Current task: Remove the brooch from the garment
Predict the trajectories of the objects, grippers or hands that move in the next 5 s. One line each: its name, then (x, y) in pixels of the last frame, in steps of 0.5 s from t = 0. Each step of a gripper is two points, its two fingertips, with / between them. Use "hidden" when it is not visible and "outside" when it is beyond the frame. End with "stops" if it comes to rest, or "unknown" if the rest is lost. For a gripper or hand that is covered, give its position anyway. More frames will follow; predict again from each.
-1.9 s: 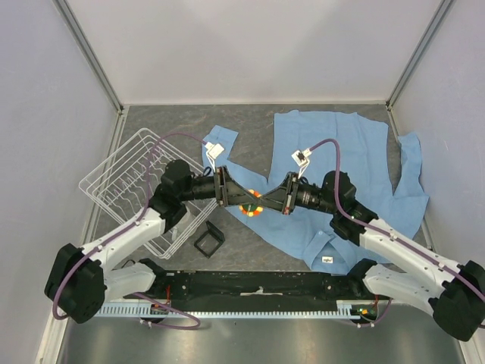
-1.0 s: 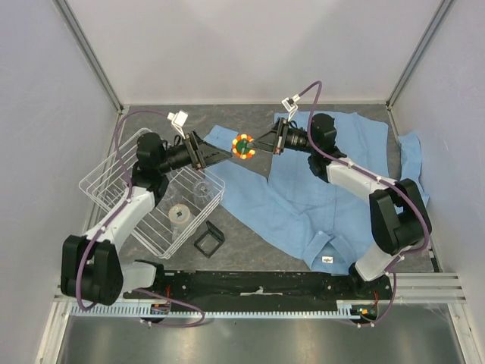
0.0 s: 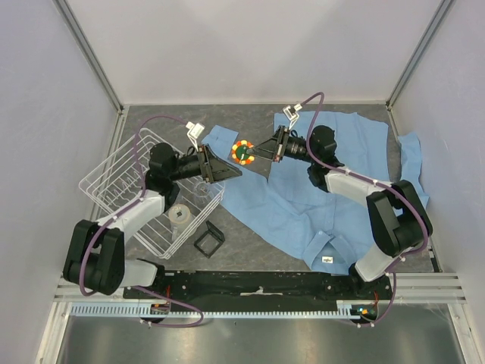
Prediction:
orange, yellow and green flower brooch: (242, 152) (241, 155) (237, 161) (235, 165) (235, 164) (234, 162) (233, 165) (232, 167) stops
robot's left gripper: (238, 169)/(241, 172) (244, 172)/(244, 173) (239, 165)/(238, 165) (222, 154)/(222, 156) (226, 166)/(228, 167) (231, 167)/(231, 168) stops
robot's right gripper: (248, 152)/(248, 152) (246, 155)/(246, 155) (240, 163)/(240, 163) (240, 165)/(240, 165) (240, 163)/(240, 163) (239, 162)/(239, 162) (236, 165)/(236, 165) (235, 166)/(235, 166) (235, 166)/(235, 166) stops

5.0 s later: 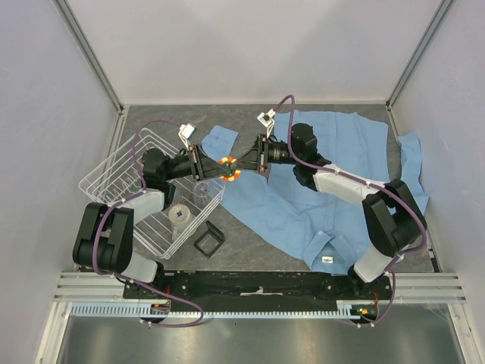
orange, yellow and green flower brooch: (229, 168) (225, 171) (224, 170) (228, 169) (227, 190) (214, 232) (208, 247) (207, 240) (208, 236) stops
robot's left gripper: (232, 171)/(232, 170) (233, 173)/(233, 173) (227, 168)/(226, 169) (223, 164)/(222, 165) (197, 146)/(205, 147) (176, 147)/(189, 145) (174, 147)/(188, 144) (172, 148)/(185, 145) stops
robot's right gripper: (231, 167)/(231, 167) (227, 169)/(227, 169) (228, 168)/(228, 168) (232, 165)/(232, 165) (232, 181)/(232, 181) (219, 245)/(219, 245) (208, 248)/(208, 248) (206, 236)/(206, 236) (209, 233)/(209, 233) (211, 234)/(211, 234) (209, 239)/(210, 235)

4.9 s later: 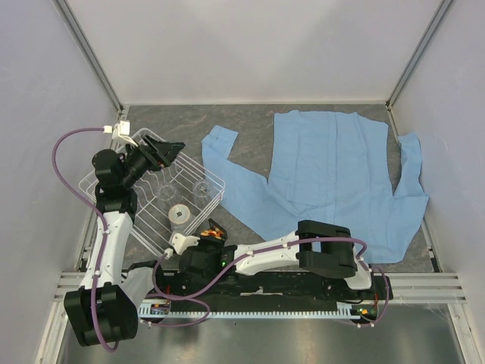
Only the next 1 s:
robot's right gripper: (209, 238)/(211, 235) (207, 242)/(211, 235) (206, 248)/(213, 237)

